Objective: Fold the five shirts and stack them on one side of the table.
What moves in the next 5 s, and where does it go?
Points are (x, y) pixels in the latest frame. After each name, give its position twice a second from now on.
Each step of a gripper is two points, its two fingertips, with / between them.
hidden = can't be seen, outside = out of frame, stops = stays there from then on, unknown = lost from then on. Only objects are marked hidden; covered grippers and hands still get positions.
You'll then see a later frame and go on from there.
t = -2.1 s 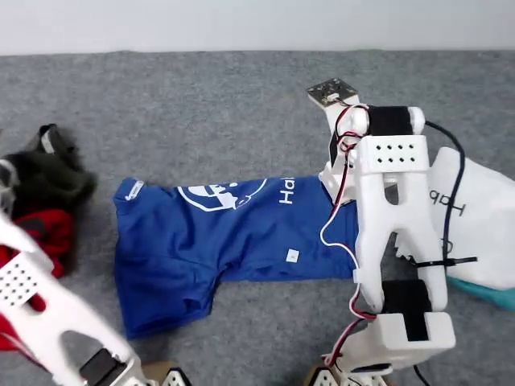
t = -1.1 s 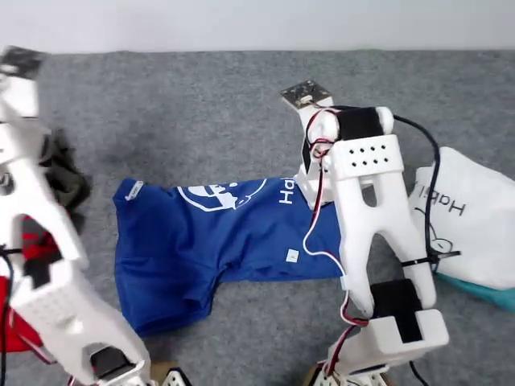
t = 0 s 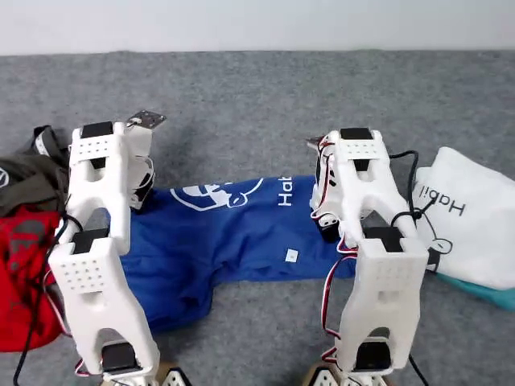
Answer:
left gripper: (126, 219)/(120, 217) (127, 203)/(121, 201) (123, 198)/(117, 197) (104, 196)/(97, 195) (84, 187)/(76, 187) outside outside outside outside outside outside
right gripper: (340, 246)/(345, 241) (331, 249)/(337, 244) (334, 264)/(340, 259) (338, 259)/(343, 254) (313, 238)/(319, 232) (248, 268)/(252, 261) (203, 292)/(207, 282) (191, 309)/(194, 293) (179, 326)/(181, 303) (177, 326)/(179, 310) (175, 326)/(176, 316)

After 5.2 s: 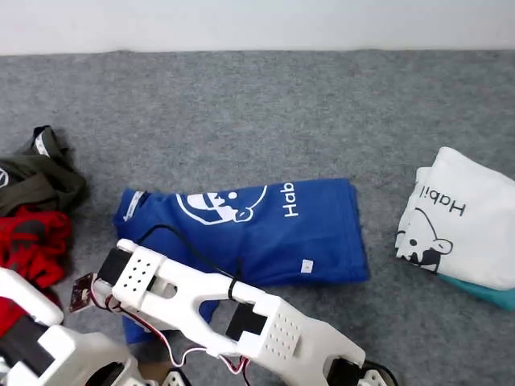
blue printed T-shirt: (228, 249) (228, 249) (228, 247) (231, 243) (235, 239) (238, 236) (240, 234) (243, 232) stops
right gripper: (174, 326)/(175, 318) (168, 330)/(170, 324) (166, 331)/(167, 326) (177, 306)/(179, 300) (189, 280)/(192, 274) (196, 261)/(200, 255) (198, 252)/(202, 246) (200, 242)/(204, 237) (213, 234)/(220, 223) (193, 222)/(212, 207) (204, 229)/(223, 213)

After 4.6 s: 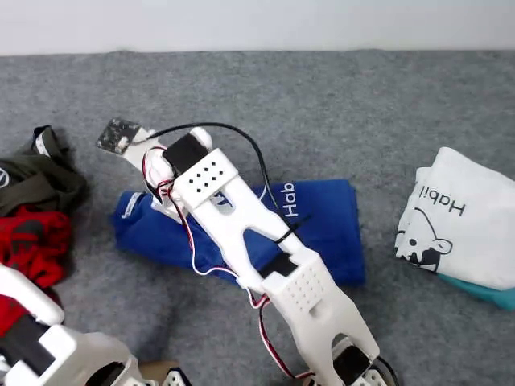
left gripper: outside outside (8, 243)/(2, 245) (23, 239)/(15, 241) (66, 221)/(58, 221) (100, 228)/(93, 227) (135, 236)/(128, 234) (174, 246)/(168, 243) (189, 268)/(183, 265) (164, 257)/(157, 254) (88, 262)/(80, 261)
right gripper: (187, 220)/(208, 203) (208, 232)/(227, 216) (200, 216)/(220, 200) (231, 230)/(237, 225) (259, 213)/(265, 208) (292, 218)/(299, 215) (326, 223)/(334, 221) (346, 227)/(354, 225) (346, 227)/(354, 225) (347, 232)/(357, 230) (337, 236)/(362, 233)

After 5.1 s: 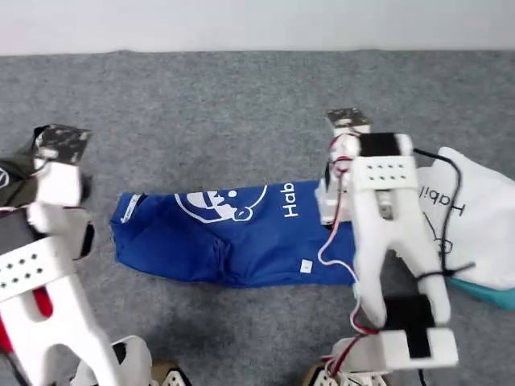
blue printed T-shirt: (242, 234) (242, 234) (242, 234) (242, 234) (236, 235) (230, 236) (222, 237) (210, 235) stops
left gripper: (71, 264)/(63, 264) (51, 281)/(43, 281) (51, 281)/(43, 281) (50, 280)/(42, 280) (43, 282)/(35, 282) (37, 284)/(29, 284) (31, 286)/(23, 286) (28, 290)/(20, 290) (28, 290)/(20, 290) (26, 291)/(18, 291) (17, 296)/(9, 296)
right gripper: (334, 236)/(363, 233) (328, 242)/(366, 234) (333, 243)/(362, 237) (348, 242)/(354, 240) (313, 239)/(319, 236) (278, 235)/(284, 231) (241, 233)/(246, 227) (196, 233)/(202, 225) (180, 222)/(193, 207) (216, 216)/(232, 202) (185, 258)/(191, 248)

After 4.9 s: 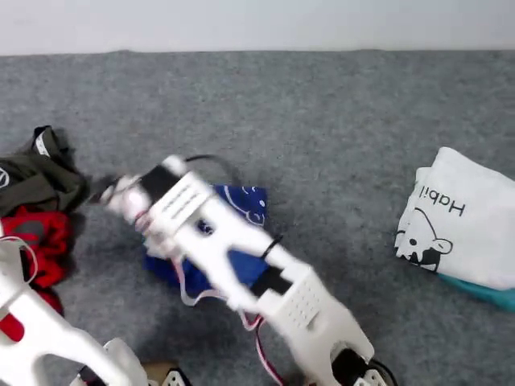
blue printed T-shirt: (207, 233) (204, 236) (203, 237) (203, 238) (203, 239) (202, 240) (202, 240) (205, 241) (218, 244) (231, 246) (267, 228)
left gripper: (17, 296)/(9, 296) (17, 297)/(9, 297) (10, 306)/(4, 306) (7, 310)/(1, 310) stops
right gripper: (183, 259)/(189, 249) (195, 252)/(200, 245) (183, 267)/(188, 260) (169, 268)/(174, 262) (167, 280)/(171, 273) (182, 261)/(195, 248) (217, 259)/(250, 235) (224, 262)/(255, 234) (243, 261)/(265, 234) (262, 259)/(274, 235) (313, 222)/(317, 206)

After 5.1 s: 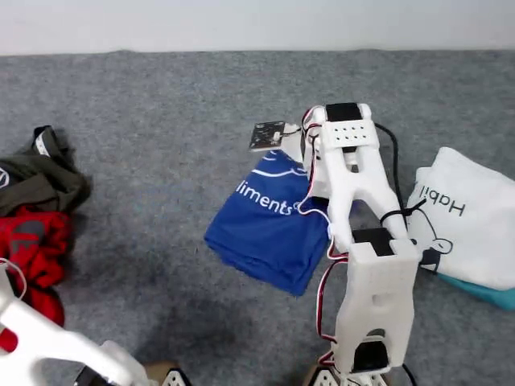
blue printed T-shirt: (278, 222) (274, 223) (275, 228) (275, 228) (275, 228) (276, 226) (279, 223) (293, 223) (347, 194) (422, 197) (455, 195)
left gripper: (10, 311)/(2, 311) (8, 310)/(2, 310) (8, 310)/(1, 310) (7, 309)/(1, 309) (8, 305)/(2, 305) (8, 305)/(2, 305) (10, 301)/(3, 301) (14, 297)/(6, 297) stops
right gripper: (329, 209)/(331, 196) (322, 207)/(331, 190) (308, 200)/(342, 191) (286, 201)/(336, 210) (284, 205)/(337, 231) (292, 211)/(319, 227) (312, 211)/(320, 217) (318, 200)/(326, 204) (368, 185)/(376, 189) (443, 191)/(451, 195) (477, 191)/(485, 194)

